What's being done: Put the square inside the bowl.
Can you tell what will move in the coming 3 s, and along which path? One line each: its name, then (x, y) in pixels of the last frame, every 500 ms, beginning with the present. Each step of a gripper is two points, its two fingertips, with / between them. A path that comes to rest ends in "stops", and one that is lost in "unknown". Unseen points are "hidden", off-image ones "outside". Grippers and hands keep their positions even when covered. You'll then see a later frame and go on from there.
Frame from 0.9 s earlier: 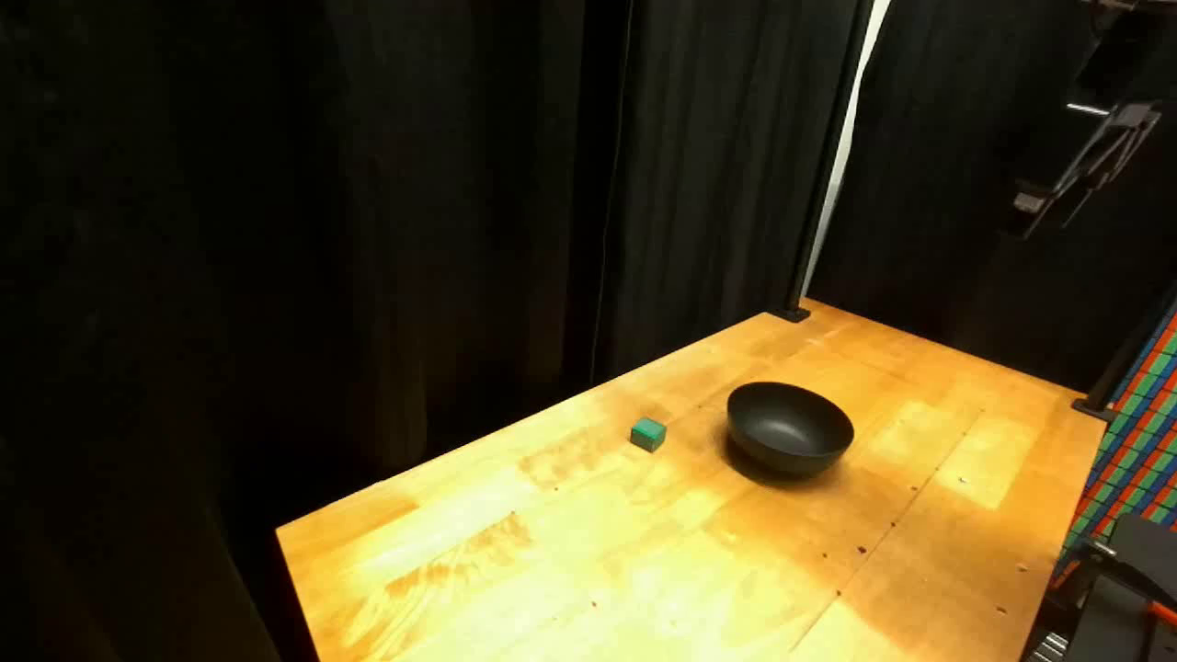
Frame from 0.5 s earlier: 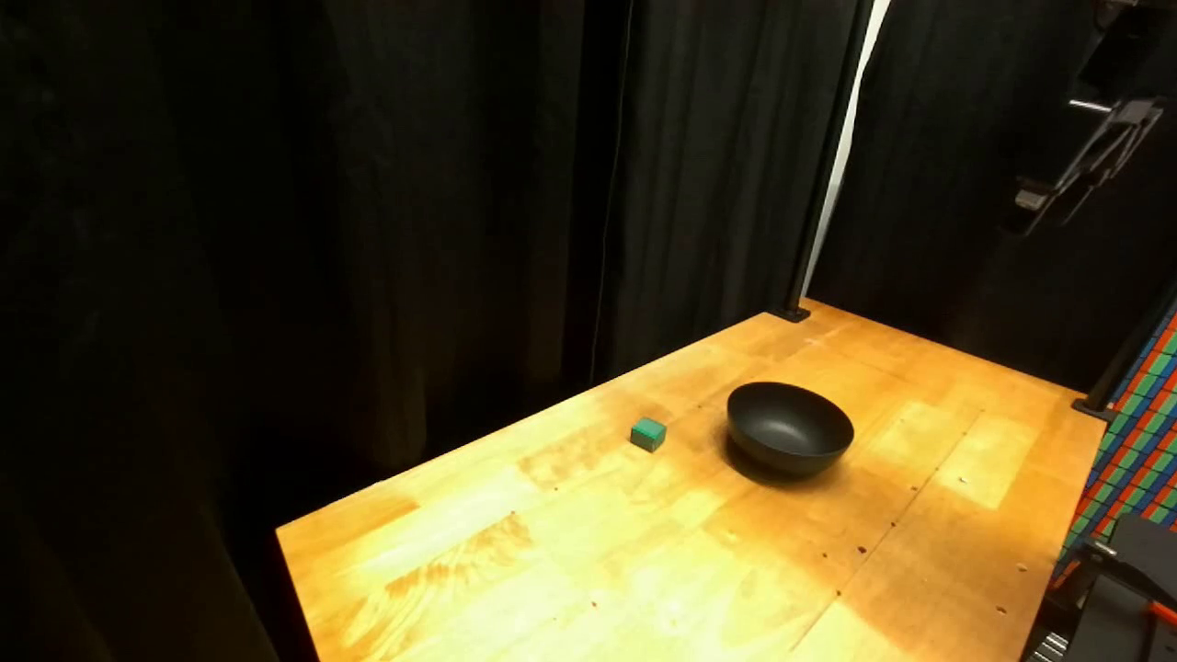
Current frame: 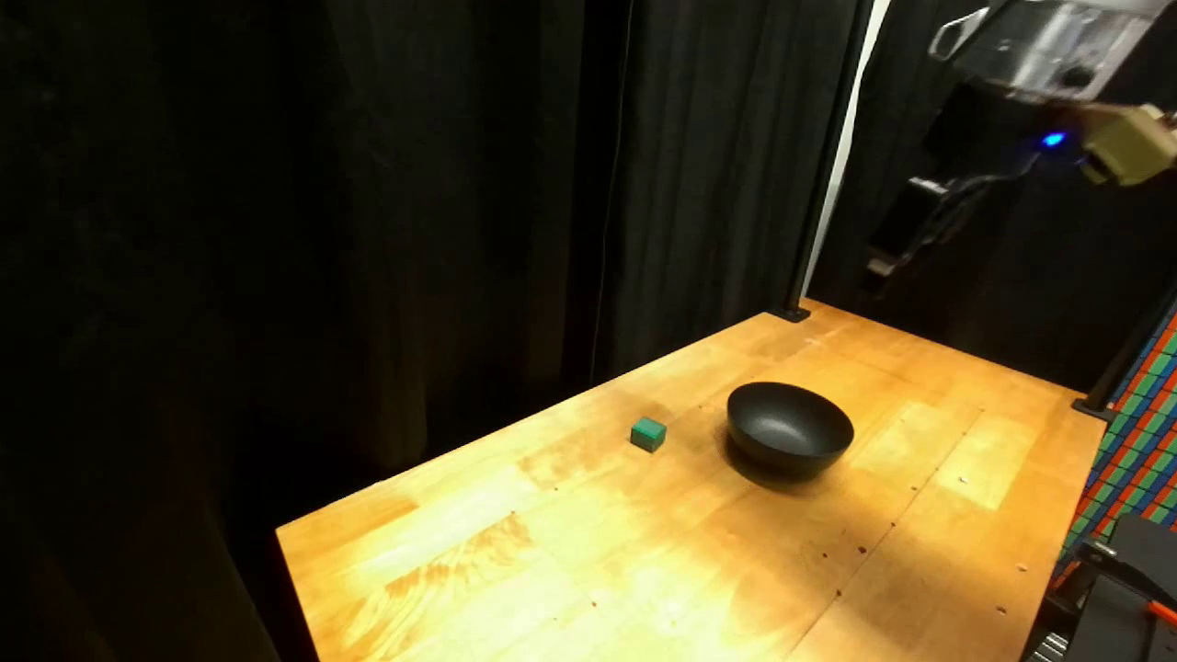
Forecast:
green cube: (647, 434) (647, 434) (648, 435) (649, 435) (663, 428) (716, 396) (770, 365)
robot gripper: (868, 285)/(910, 276) (715, 344)/(764, 324) (681, 380)/(722, 363) (655, 416)/(687, 401) (650, 433)/(676, 421) (704, 403)/(730, 392) (757, 373)/(784, 363)

